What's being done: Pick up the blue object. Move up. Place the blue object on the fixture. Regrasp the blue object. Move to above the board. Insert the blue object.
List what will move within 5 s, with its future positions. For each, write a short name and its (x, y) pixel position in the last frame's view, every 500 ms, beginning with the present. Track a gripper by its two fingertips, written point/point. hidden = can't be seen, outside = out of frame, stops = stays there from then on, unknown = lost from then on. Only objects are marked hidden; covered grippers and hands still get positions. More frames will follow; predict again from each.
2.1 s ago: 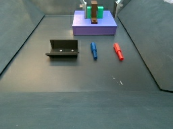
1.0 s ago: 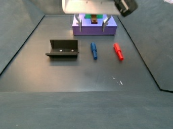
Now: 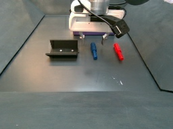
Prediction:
blue peg: (94, 50) (94, 50) (94, 50) (96, 51) (95, 50) (96, 50) (97, 49) (93, 37) (80, 28) (73, 27) (69, 33)
gripper: (83, 43)/(101, 44) (84, 44)/(102, 45) (85, 46)/(102, 47) (91, 46)/(98, 46) (90, 45)/(97, 46) (90, 45)/(98, 46) (91, 44)/(99, 44) (91, 36)/(99, 37) (76, 23)/(85, 24) (66, 16)/(76, 17) (61, 26)/(70, 27)

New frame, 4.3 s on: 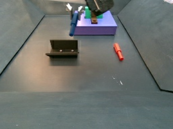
blue peg: (74, 24) (71, 30) (67, 37) (65, 42) (64, 42) stops
gripper: (69, 17)/(79, 18) (63, 22)/(73, 23) (60, 29)/(68, 30) (60, 34)/(69, 35) (59, 34)/(68, 34) (56, 33)/(65, 33) (57, 33)/(66, 34) (52, 34)/(72, 35) (49, 25)/(70, 27) (41, 13)/(63, 16) (35, 11)/(57, 14)

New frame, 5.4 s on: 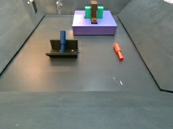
gripper: (35, 11)/(57, 13) (35, 11)/(57, 13) (36, 11)/(59, 12) (37, 14)/(59, 14) (43, 22)/(65, 22) (45, 23)/(66, 23) (45, 23)/(66, 23) (48, 26)/(69, 26) (50, 33)/(70, 34) (49, 32)/(69, 34) (51, 34)/(70, 36)

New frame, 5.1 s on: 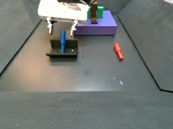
blue peg: (63, 41) (62, 41) (62, 41) (60, 37) (55, 14) hidden hidden hidden hidden hidden hidden
gripper: (51, 34)/(70, 36) (57, 35)/(66, 35) (58, 34)/(66, 35) (58, 35)/(66, 36) (52, 13)/(62, 15) outside outside outside outside outside outside

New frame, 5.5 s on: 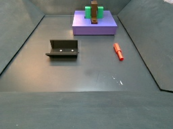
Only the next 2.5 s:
gripper: outside outside outside (89, 2)/(95, 2) (88, 3)/(94, 2) (89, 5)/(95, 5)

